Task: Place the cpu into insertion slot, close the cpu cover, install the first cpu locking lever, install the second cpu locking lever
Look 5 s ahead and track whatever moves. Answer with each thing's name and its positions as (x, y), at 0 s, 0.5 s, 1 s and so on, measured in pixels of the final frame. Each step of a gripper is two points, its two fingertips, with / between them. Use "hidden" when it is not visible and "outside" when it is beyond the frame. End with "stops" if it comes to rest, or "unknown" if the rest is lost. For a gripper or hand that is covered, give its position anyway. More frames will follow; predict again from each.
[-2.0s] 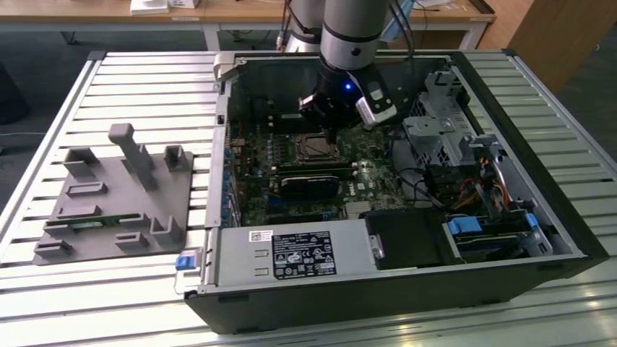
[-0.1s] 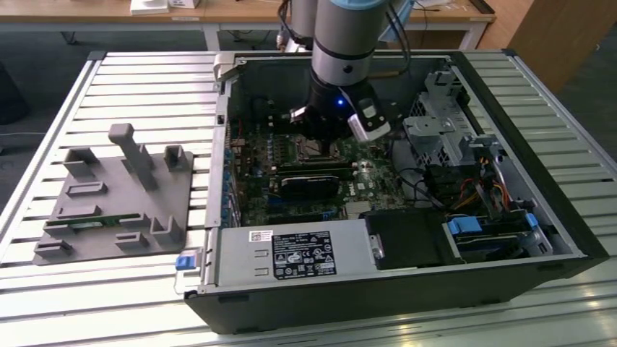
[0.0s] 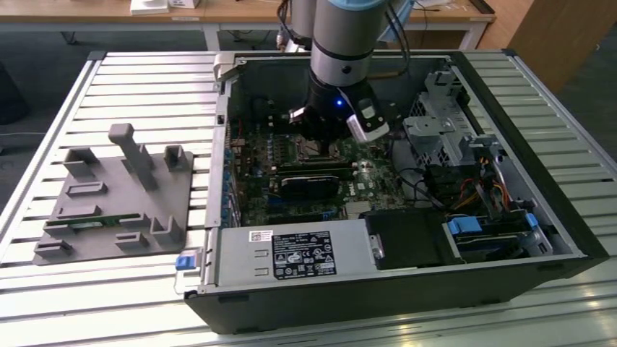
gripper: (323, 159)/(322, 159) (314, 161)/(314, 161) (313, 162)/(312, 162) (313, 163)/(313, 163) (311, 163)/(311, 163) (309, 163)/(309, 163) (308, 166)/(308, 166) (308, 165)/(308, 165) (307, 167)/(307, 167) stops

